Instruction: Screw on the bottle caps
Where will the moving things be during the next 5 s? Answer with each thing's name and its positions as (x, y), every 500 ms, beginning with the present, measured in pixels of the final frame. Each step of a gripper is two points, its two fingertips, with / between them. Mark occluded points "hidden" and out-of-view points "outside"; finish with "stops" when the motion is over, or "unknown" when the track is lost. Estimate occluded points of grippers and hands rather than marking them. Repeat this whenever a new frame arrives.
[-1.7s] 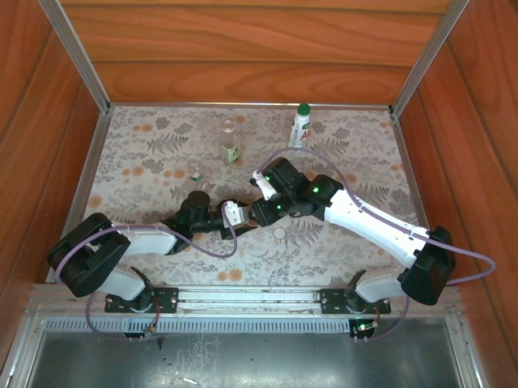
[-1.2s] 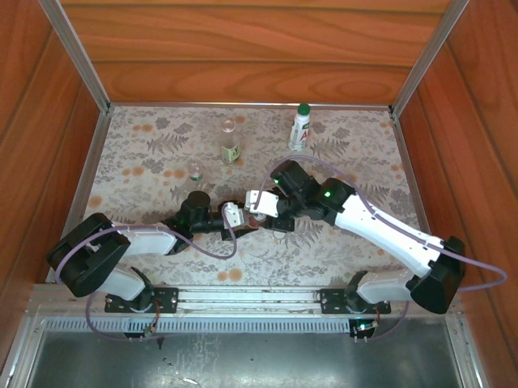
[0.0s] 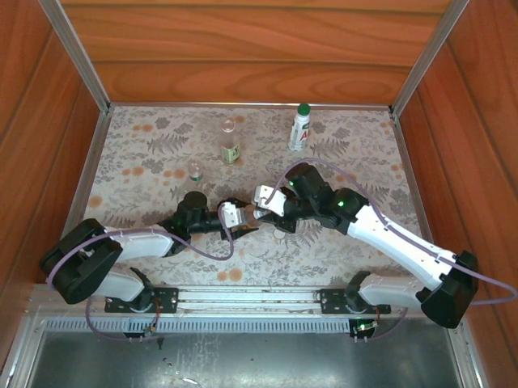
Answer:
robot's left gripper: (254, 206)/(257, 227) (255, 208)/(257, 227) (254, 208)/(257, 227) (250, 197)/(255, 215) (251, 202)/(256, 220) (253, 206)/(256, 225) (252, 205)/(256, 224) (252, 200)/(257, 218) (253, 203)/(257, 222) stops
robot's right gripper: (259, 220)/(261, 211) (260, 224)/(261, 208) (258, 217)/(260, 209) (253, 201)/(260, 201) (261, 220)/(265, 203) (258, 218)/(259, 206) (256, 216)/(258, 207) (256, 205)/(264, 204) (262, 215)/(268, 198) (260, 217)/(261, 202) (259, 216)/(259, 207)

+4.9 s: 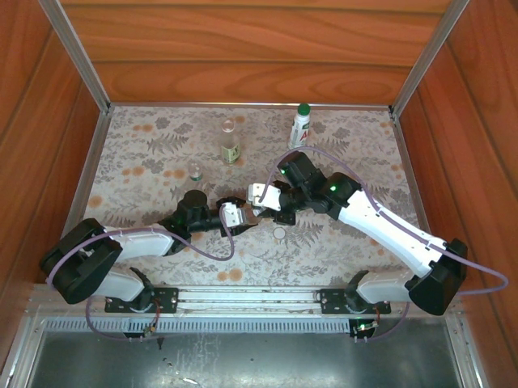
amber tea bottle: (251, 214) (251, 214) (252, 214) (251, 214) (251, 214) (250, 215) (248, 213) (248, 211) (256, 193) (266, 164) (264, 157)
small white printed cap: (258, 210) (259, 210) (259, 210) (260, 210) (259, 211) (258, 211) (257, 208) (258, 203) (260, 199) hidden hidden
robot's left gripper: (254, 204)/(257, 223) (253, 203)/(257, 222) (253, 205)/(256, 223) (254, 204)/(257, 223) (253, 206)/(256, 225) (253, 206)/(256, 225) (252, 204)/(256, 223) (253, 202)/(257, 222) (243, 185)/(257, 213) (217, 190)/(237, 213) (207, 192)/(230, 211)
robot's right gripper: (259, 216)/(259, 207) (256, 210)/(262, 206) (254, 211)/(265, 208) (264, 221)/(266, 202) (261, 219)/(261, 209) (258, 216)/(262, 208) (256, 219)/(264, 201) (249, 207)/(253, 199) (260, 184)/(266, 178) (269, 130)/(277, 128) (263, 126)/(270, 124)

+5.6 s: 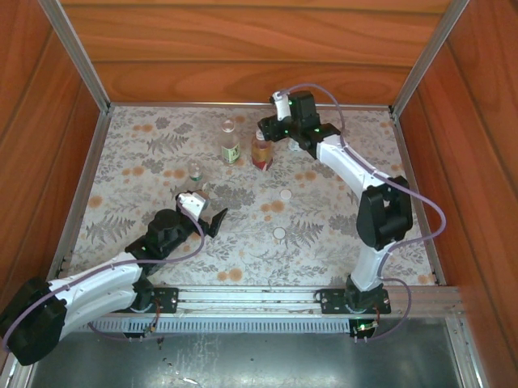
clear bottle with pale green label: (230, 143) (230, 143) (230, 143) (230, 143) (231, 142) (232, 151) (237, 180) (250, 203) stops
robot's left gripper: (201, 191)/(226, 208) (200, 192)/(224, 208) (199, 192)/(223, 208) (199, 192)/(223, 208) (199, 192)/(223, 208) (199, 192)/(224, 208) (200, 190)/(224, 207) (220, 193)/(242, 212) (235, 191)/(254, 211) (244, 186)/(257, 204) (246, 186)/(258, 203)
robot's right gripper: (258, 125)/(277, 118) (257, 127)/(276, 120) (241, 132)/(261, 122) (221, 127)/(241, 115) (221, 126)/(232, 119) (222, 135)/(231, 129) (230, 165)/(238, 158) (245, 184)/(256, 180) stops

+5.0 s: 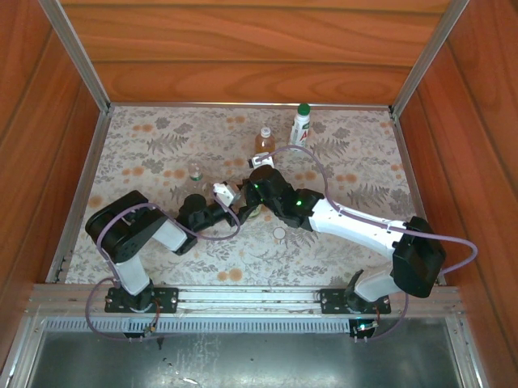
robot's left gripper: (246, 186)/(258, 203) (248, 188)/(258, 202) (249, 192)/(258, 207) (252, 201)/(257, 218) stops
robot's right gripper: (244, 182)/(256, 179) (240, 185)/(256, 180) (268, 177)/(287, 173) (283, 192)/(301, 189) (278, 190)/(294, 188) (280, 195)/(292, 193) (282, 194)/(293, 192) (277, 182)/(287, 179) (255, 188)/(265, 183) (250, 195)/(260, 189) (248, 200)/(258, 193)

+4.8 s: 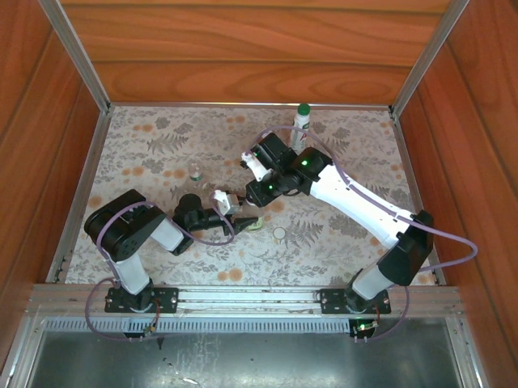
robot's right gripper: (248, 199)/(258, 193) (248, 202)/(258, 193) (248, 201)/(258, 192) (244, 198)/(260, 186) (250, 196)/(257, 191) (251, 196)/(257, 191) (254, 191)/(263, 185) (251, 193)/(256, 191) (257, 203)/(261, 201) (255, 190)/(261, 188) (258, 208)/(263, 206)

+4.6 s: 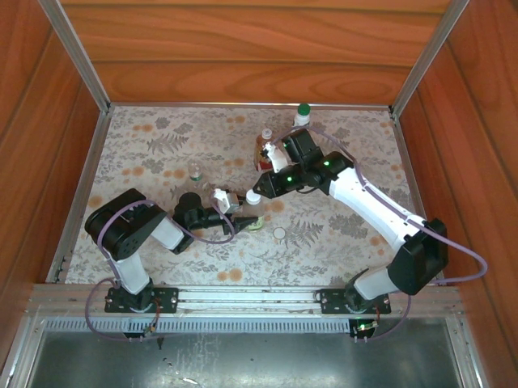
clear bottle with pale green label: (253, 211) (249, 211) (245, 212) (244, 212) (243, 212) (242, 207) (245, 203) (246, 208) (244, 212) stops
wide white cap: (253, 196) (252, 201) (251, 205) (251, 208) (250, 207) (249, 201) (254, 196) (256, 203) (254, 207) stops
robot's left gripper: (252, 201)/(257, 218) (253, 201)/(257, 218) (249, 202)/(253, 220) (246, 206)/(250, 224) (245, 206)/(249, 225) (243, 204)/(248, 222) (247, 190)/(254, 206) (246, 201)/(251, 219) stops
robot's right gripper: (254, 191)/(260, 189) (259, 208)/(265, 205) (264, 220)/(266, 197) (254, 218)/(250, 196) (252, 217)/(249, 201) (250, 213)/(249, 200) (252, 194)/(263, 190) (263, 210)/(272, 190) (257, 218)/(255, 197) (255, 216)/(253, 203) (252, 217)/(251, 203)

